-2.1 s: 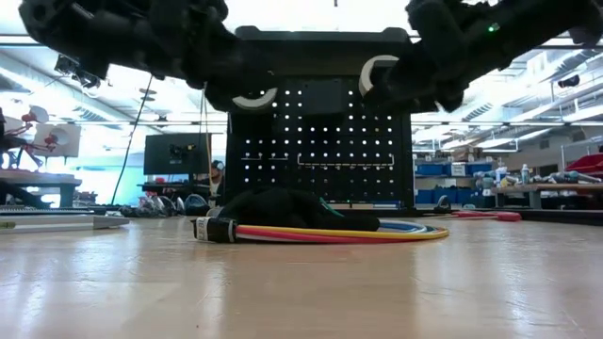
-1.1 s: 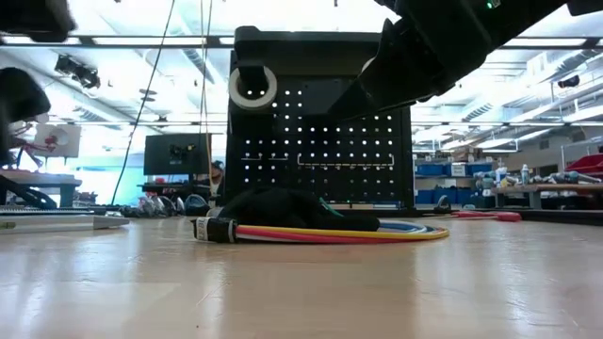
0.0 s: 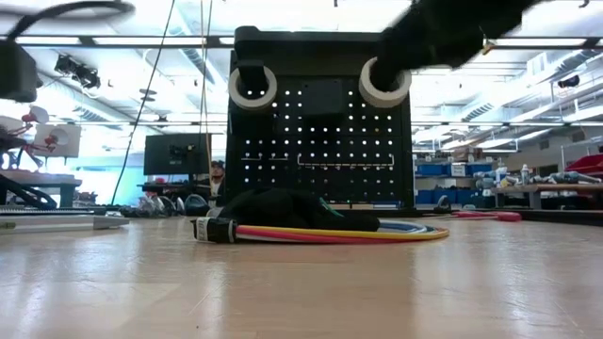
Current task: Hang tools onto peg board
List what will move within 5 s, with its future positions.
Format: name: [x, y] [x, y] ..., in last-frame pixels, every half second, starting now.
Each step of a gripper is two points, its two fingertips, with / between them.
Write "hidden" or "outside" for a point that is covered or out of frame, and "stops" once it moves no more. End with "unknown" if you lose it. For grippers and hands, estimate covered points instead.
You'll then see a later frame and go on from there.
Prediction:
gray bit holder: hidden hidden hidden hidden hidden hidden [309, 24] [322, 51] [323, 69] hidden hidden
robot's left gripper: outside [185, 84]/[188, 73] outside outside outside outside [210, 6]/[216, 0] [207, 38]/[211, 32] [214, 45]/[219, 40] [216, 40]/[220, 34] [155, 82]/[154, 76]
robot's right gripper: [378, 41]/[373, 64] [283, 61]/[305, 83] [233, 5]/[269, 31] [235, 4]/[261, 22] [259, 21]/[266, 24] outside [331, 32]/[332, 28] [345, 59]/[344, 55] [347, 74]/[345, 70] [347, 77]/[343, 66] [344, 35]/[346, 24]

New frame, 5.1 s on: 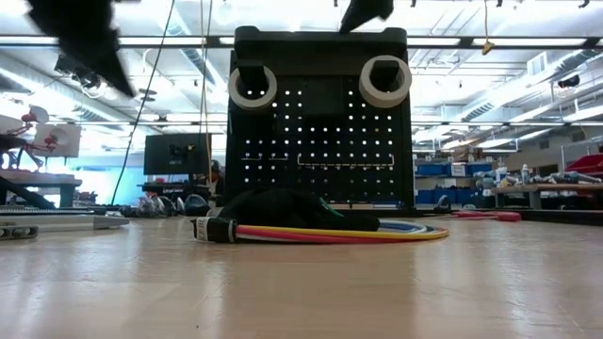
gray bit holder: [11, 233] [11, 233] [11, 233] [14, 233] [18, 232] [21, 232] [21, 179] [43, 83] [76, 52] [100, 27] [151, 7]
white spirit level: [52, 223] [52, 223] [52, 223] [52, 223] [57, 223] [63, 222] stops
robot's left gripper: [126, 102]/[123, 96] [46, 195]/[43, 186] [9, 237]/[5, 241] [61, 126]/[51, 116] outside [22, 248]/[22, 253] [46, 202]/[49, 205] [85, 90]/[83, 71] [133, 21]/outside [145, 3]/outside outside
robot's right gripper: [340, 32]/[342, 26] [331, 56]/[331, 52] [333, 68]/[334, 65] [307, 38]/[311, 39] [271, 73]/[278, 72] [253, 90]/[263, 92] [231, 60]/[242, 64] outside [107, 8]/outside [114, 4]/outside [161, 4]/[166, 3]

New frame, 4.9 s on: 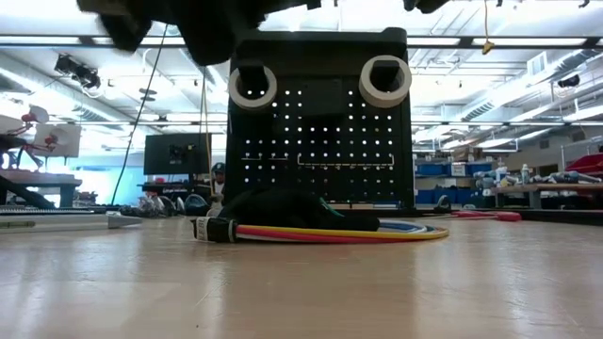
gray bit holder: [118, 5] [264, 20] [314, 51] [324, 73] hidden hidden hidden hidden hidden hidden hidden
robot's left gripper: outside outside [164, 81]/[158, 62] [164, 72]/[155, 52] [64, 112]/[37, 85] outside outside [45, 227]/[42, 231] outside outside outside
robot's right gripper: [144, 6]/[150, 3] [295, 18]/[297, 16] [317, 53]/[319, 52] [320, 69]/[325, 69] [298, 12]/[304, 16] [260, 16]/[265, 16] outside outside outside outside outside

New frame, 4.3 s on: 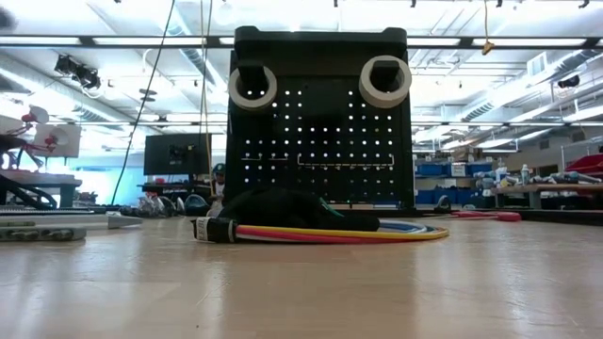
gray bit holder: hidden hidden [26, 242] [26, 242] [26, 242] [72, 240] [146, 238] [144, 238] [137, 236] hidden hidden
robot's left gripper: outside outside [6, 220]/outside outside outside outside outside outside outside outside outside
robot's right gripper: outside outside outside outside outside/[39, 143] [5, 249]/[94, 235] [91, 171]/[162, 168] [108, 247]/[180, 242] [111, 281]/[171, 268] [123, 265]/[155, 255] [156, 133]/[174, 131]

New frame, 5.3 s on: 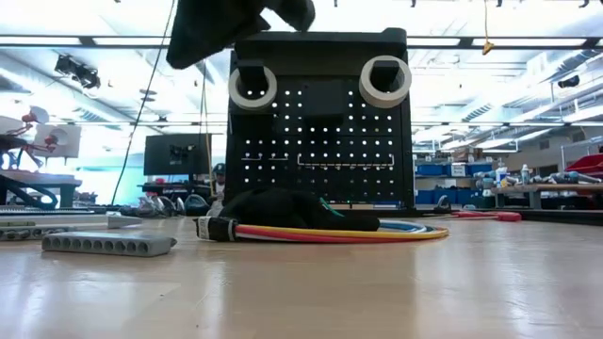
gray bit holder: [108, 244] [105, 244] [102, 243] [99, 243] [150, 181] [255, 74] [320, 54] [339, 68] hidden hidden hidden
gray bit holder: hidden hidden hidden [11, 248] [15, 248] [15, 248] [15, 248] [15, 248] [15, 248] [24, 237] [33, 227]
robot's left gripper: outside outside outside outside outside [0, 122]/outside [61, 161]/[45, 151] [57, 167]/[41, 157] [2, 182]/outside [0, 243]/outside [16, 274]/outside
robot's right gripper: [179, 61]/[180, 61] [108, 170]/[161, 178] [132, 210]/[176, 214] [121, 289]/[166, 276] [151, 232]/[173, 228] [280, 59]/[290, 63] [313, 48]/[322, 53] [323, 62]/[334, 68] [308, 43]/[322, 53] [289, 25]/[303, 38] [286, 17]/[299, 33]

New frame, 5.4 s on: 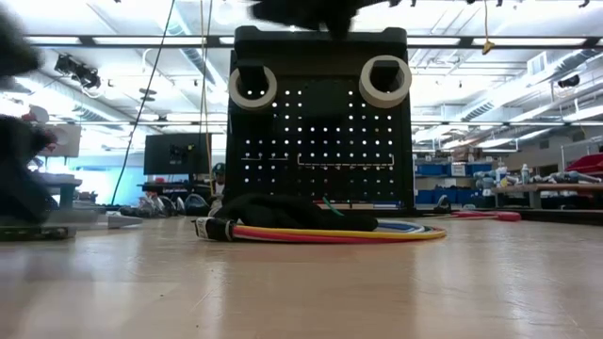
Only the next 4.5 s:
gray bit holder: [40, 218] [64, 58] [96, 26] [108, 29] [114, 29] [120, 29] [126, 29] hidden hidden [273, 38]
robot's left gripper: [64, 207]/[45, 209] [104, 62]/[87, 36] outside [156, 1]/outside outside outside outside outside outside [68, 77]/[29, 49]
robot's right gripper: outside/[245, 15] [105, 17]/outside outside outside outside outside outside outside outside [289, 41]/[292, 40]

